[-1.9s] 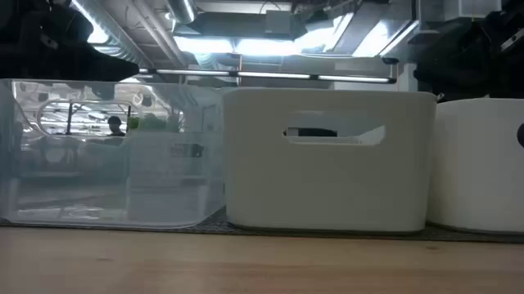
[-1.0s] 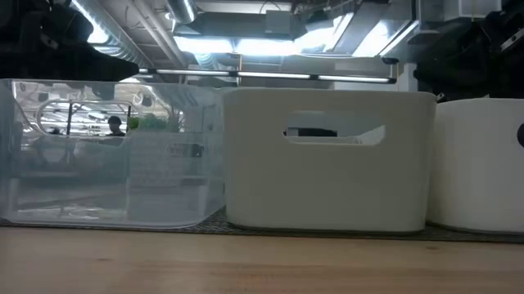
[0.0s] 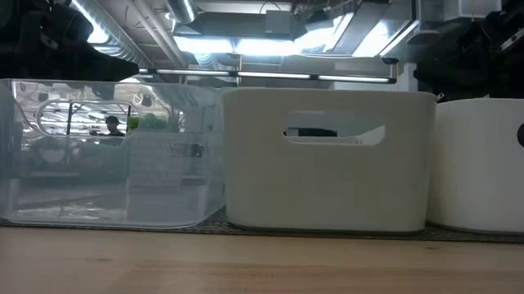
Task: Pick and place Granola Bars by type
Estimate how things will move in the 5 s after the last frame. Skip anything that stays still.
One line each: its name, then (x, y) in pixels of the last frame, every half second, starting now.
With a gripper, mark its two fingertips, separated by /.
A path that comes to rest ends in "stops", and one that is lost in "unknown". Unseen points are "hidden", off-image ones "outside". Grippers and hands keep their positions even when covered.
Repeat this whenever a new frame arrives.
robot's left gripper: (137, 70)/(137, 70) (137, 70)/(137, 70) (137, 70)/(137, 70) (141, 70)/(141, 70) (145, 54)/(144, 54) (145, 57)/(145, 57) (146, 59)/(146, 59) (146, 59)/(146, 59) (146, 60)/(146, 60) stops
robot's right gripper: (416, 73)/(413, 76) (416, 73)/(413, 76) (416, 73)/(413, 76) (411, 76)/(408, 79) (411, 61)/(409, 65) (418, 19)/(415, 23) outside (364, 44)/(365, 50) (354, 110)/(366, 117) (355, 175)/(365, 173) (351, 189)/(360, 186)

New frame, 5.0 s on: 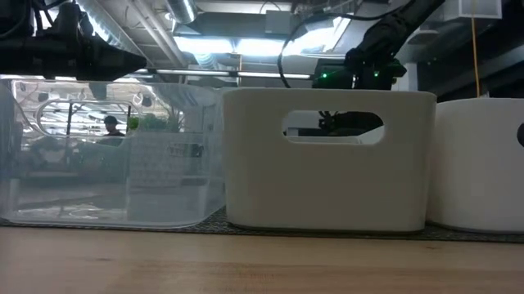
blue and red wrapped granola bar: hidden hidden hidden (396, 65) (387, 40) (378, 16) (438, 48) hidden hidden hidden hidden
robot's left gripper: (146, 63)/(146, 63) (146, 63)/(146, 63) (146, 65)/(146, 64) (146, 73)/(146, 73) (146, 74)/(146, 74) stops
robot's right gripper: (351, 189)/(360, 186) (362, 186)/(363, 186) (383, 137)/(384, 137) (414, 43)/(414, 45) (413, 4)/(412, 8) outside (434, 59)/(435, 61) (470, 131)/(472, 133) (469, 128)/(470, 129) (409, 79)/(415, 88) (353, 63)/(358, 72)

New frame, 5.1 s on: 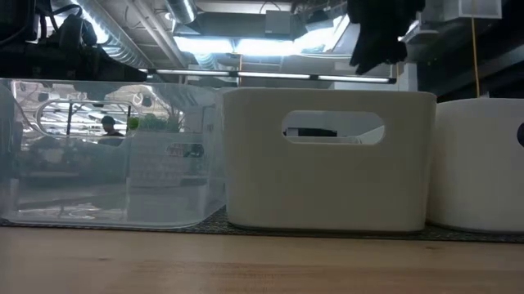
dark blue wrapped granola bar: hidden hidden hidden hidden hidden hidden (342, 112) (354, 67) hidden hidden hidden
robot's right gripper: (352, 67)/(357, 75) (343, 118)/(346, 121) (325, 147)/(327, 150) (323, 178)/(331, 179) (324, 190)/(330, 189) (333, 189)/(334, 189) (352, 153)/(353, 153) (365, 59)/(365, 60) (363, 17)/(362, 20) outside outside

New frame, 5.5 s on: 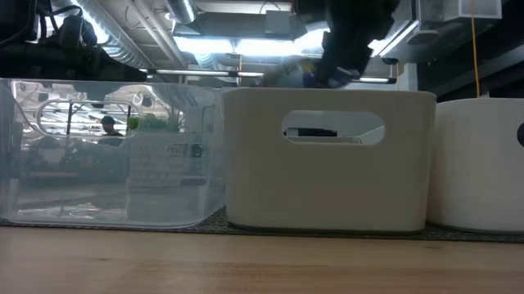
robot's left gripper: (146, 77)/(146, 77) (146, 78)/(146, 77) (145, 77)/(145, 77) (138, 72)/(138, 72) stops
robot's right gripper: (319, 88)/(319, 92) (331, 116)/(333, 119) (329, 146)/(333, 153) (335, 118)/(339, 122) (338, 115)/(344, 119) (321, 88)/(331, 95) (311, 118)/(323, 122) (322, 162)/(345, 166) (314, 175)/(340, 181) (324, 192)/(340, 193) (333, 188)/(338, 188)

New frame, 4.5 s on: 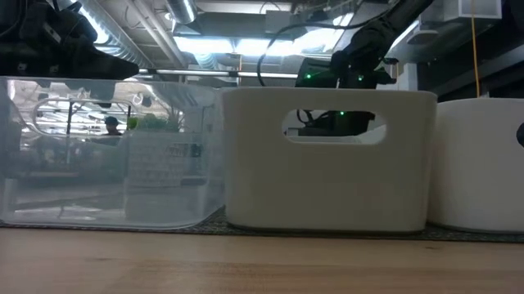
light blue wrapped granola bar: hidden hidden (324, 106) (329, 30) hidden hidden hidden hidden hidden (322, 59) (324, 107)
robot's right gripper: (324, 192)/(340, 193) (333, 188)/(338, 188) (321, 125)/(323, 125) (327, 32)/(329, 34) outside outside outside outside (266, 5)/(266, 10) (291, 81)/(291, 83) (299, 119)/(300, 121)

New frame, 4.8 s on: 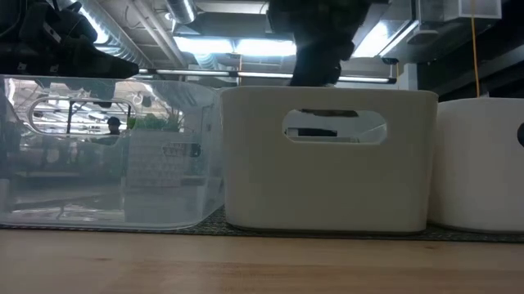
light blue wrapped granola bar: (324, 101) (324, 116) (323, 130) (323, 134) hidden hidden hidden hidden hidden hidden hidden
robot's right gripper: (290, 108)/(291, 110) (290, 133)/(291, 135) (298, 150)/(299, 152) (292, 146)/(293, 148) (295, 139)/(303, 152) (294, 56)/(303, 64) (307, 83)/(311, 85) (304, 99)/(303, 98) (300, 138)/(298, 137) (301, 166)/(299, 163) (302, 181)/(299, 178)

